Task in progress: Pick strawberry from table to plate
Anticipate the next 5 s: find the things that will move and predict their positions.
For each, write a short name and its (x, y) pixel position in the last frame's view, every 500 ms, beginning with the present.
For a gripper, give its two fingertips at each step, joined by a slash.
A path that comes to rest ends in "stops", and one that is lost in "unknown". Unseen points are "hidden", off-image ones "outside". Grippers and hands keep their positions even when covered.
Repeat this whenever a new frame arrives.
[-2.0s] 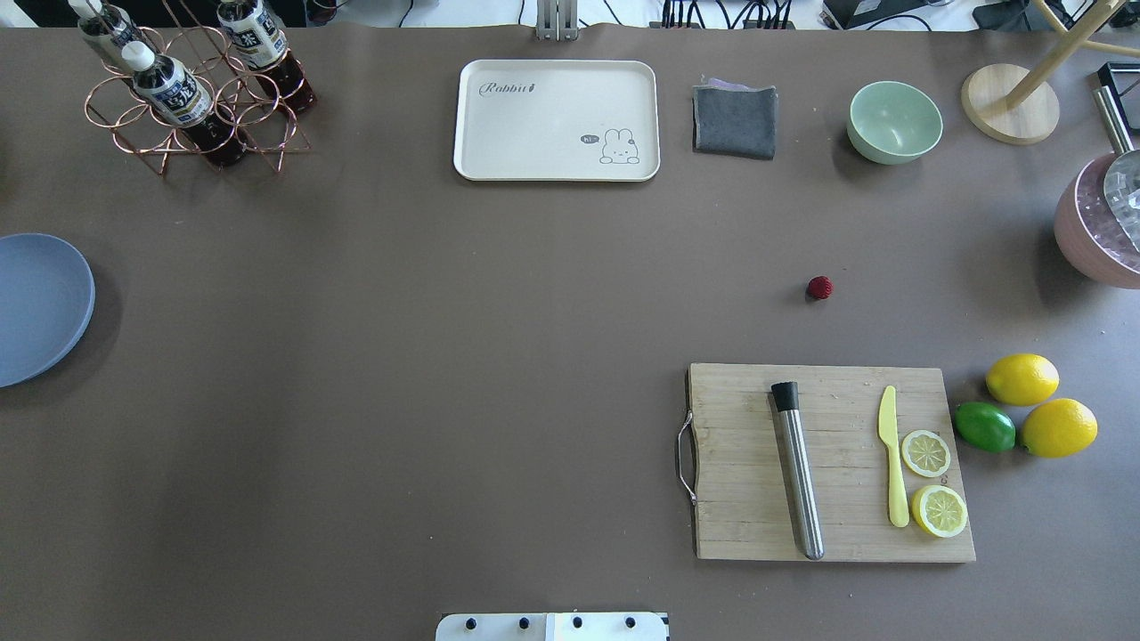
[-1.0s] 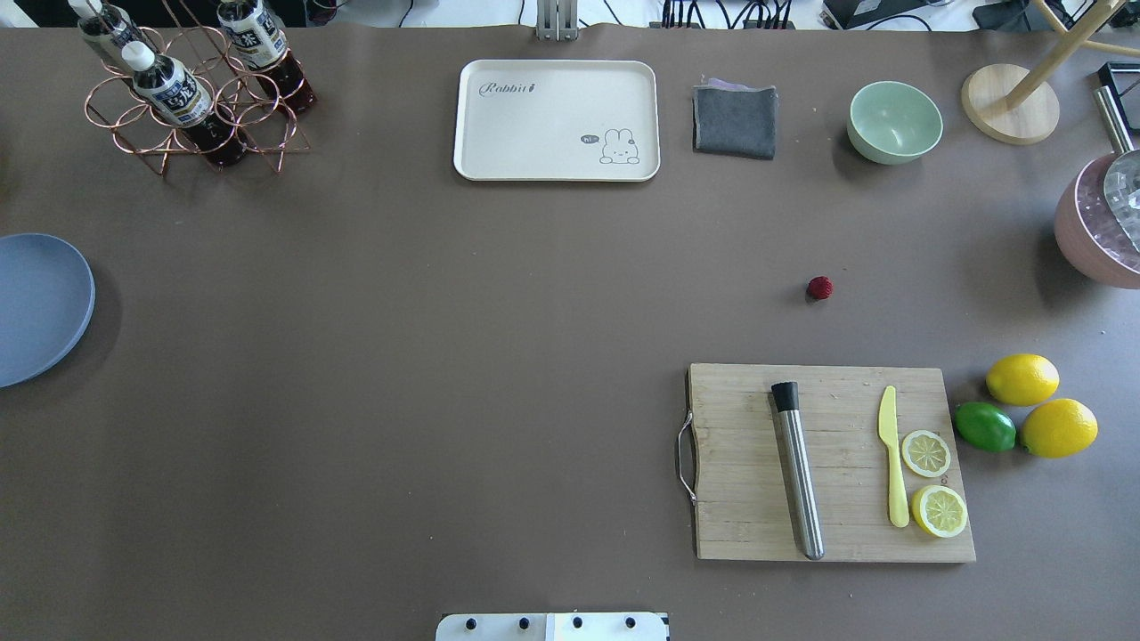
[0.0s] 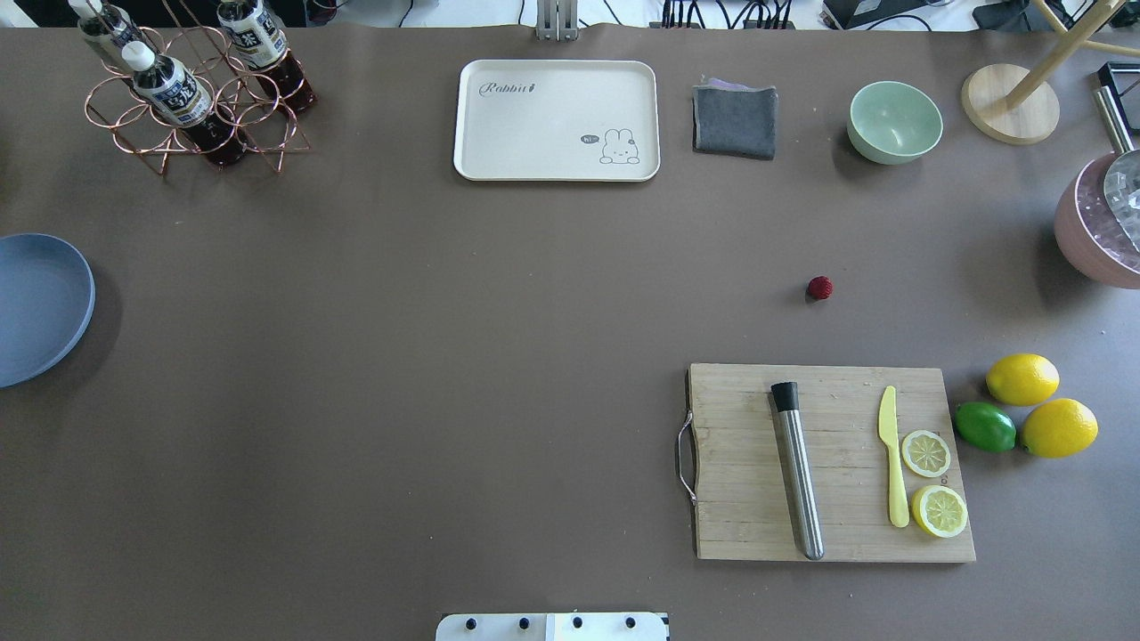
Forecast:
blue round plate: (5, 312) (5, 312) (5, 312) (6, 314) (12, 321) (63, 282) (113, 244) (223, 240) (382, 265) (538, 291) (556, 329)
robot's left gripper: outside outside outside outside outside outside (6, 238)/(8, 237) (163, 257)/(166, 256) (351, 291)/(354, 289) (457, 315)/(460, 313) (483, 350)/(486, 349)
robot's right gripper: outside outside outside outside outside outside outside outside (1085, 196)/outside (960, 192)/(1021, 191) (893, 209)/(954, 209)

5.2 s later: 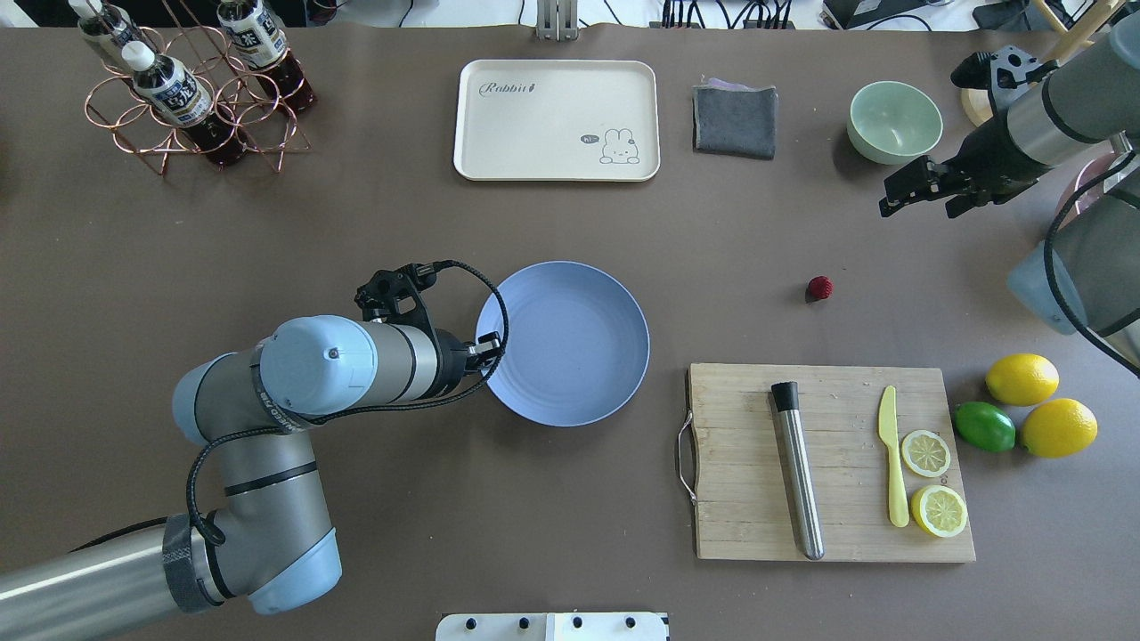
red strawberry: (819, 288) (819, 288) (819, 288) (819, 288) (819, 288) (819, 288) (819, 288) (818, 285) (813, 274) (808, 263) (757, 264)
robot's left gripper: (486, 361)/(489, 360) (499, 372)/(502, 371) (497, 368)/(500, 367) (477, 355)/(498, 347) (441, 346)/(500, 324) (423, 344)/(484, 329) (420, 342)/(481, 328) (416, 344)/(477, 329) (417, 344)/(478, 330) (413, 341)/(475, 326) (354, 300)/(419, 302)
robot's right gripper: (883, 211)/(944, 212) (854, 217)/(916, 218) (846, 223)/(908, 224) (830, 238)/(892, 239) (806, 262)/(869, 261) (802, 276)/(864, 274) (792, 284)/(853, 281) (786, 283)/(846, 280) (805, 280)/(834, 279) (806, 263)/(825, 263) (751, 238)/(771, 238)

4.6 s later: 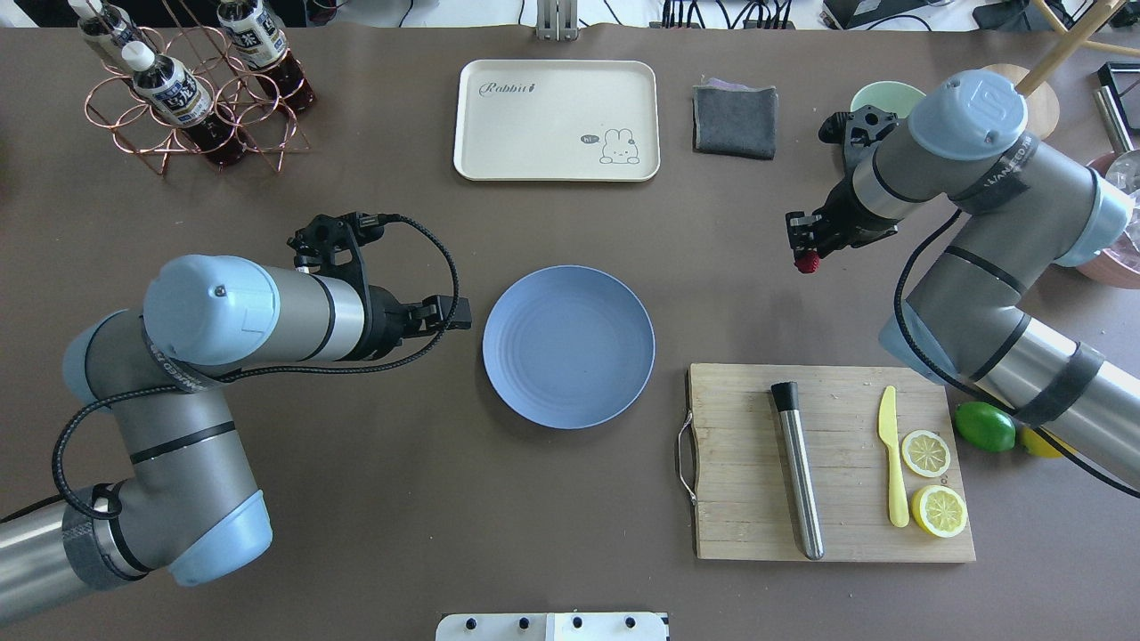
red strawberry: (807, 260) (740, 265) (672, 281) (607, 318) (580, 339) (572, 343) (562, 347) stops
robot's left gripper: (403, 335)/(466, 320) (328, 281)/(394, 289) (191, 231)/(260, 251) (60, 234)/(131, 257) outside outside outside outside outside outside outside
robot's right gripper: (797, 253)/(816, 252) (733, 241)/(752, 241) (658, 269)/(678, 268) (593, 310)/(614, 308) (569, 329)/(590, 326) (558, 332)/(577, 329) (552, 339)/(574, 336) (540, 321)/(606, 313) (721, 253)/(787, 239) (1005, 219)/(1072, 201) outside

